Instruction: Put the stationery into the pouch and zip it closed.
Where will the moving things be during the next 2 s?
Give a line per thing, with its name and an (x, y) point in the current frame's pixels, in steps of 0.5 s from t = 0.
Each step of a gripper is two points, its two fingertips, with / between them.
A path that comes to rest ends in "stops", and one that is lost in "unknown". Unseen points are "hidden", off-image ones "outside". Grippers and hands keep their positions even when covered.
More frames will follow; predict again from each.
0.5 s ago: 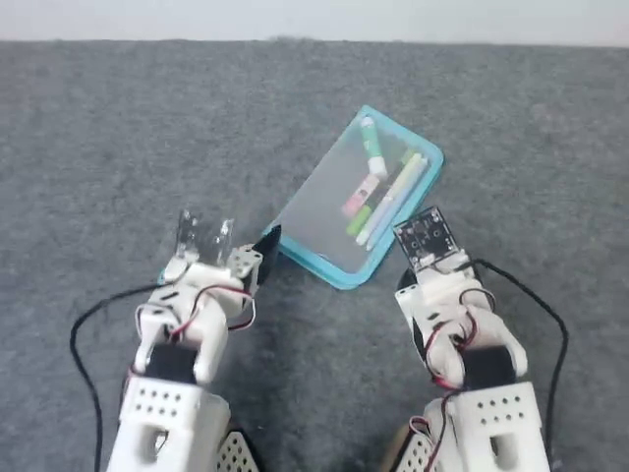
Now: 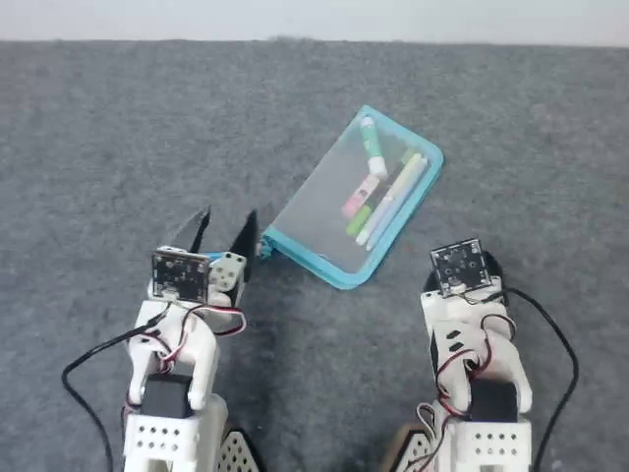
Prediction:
left gripper: (209, 206)/(255, 209) (187, 266)/(223, 268) (184, 295)/(205, 296) (186, 303)/(197, 304) (187, 304)/(196, 305)
right gripper: (436, 267)/(485, 252) (439, 291)/(462, 284) (440, 300)/(452, 296) stops

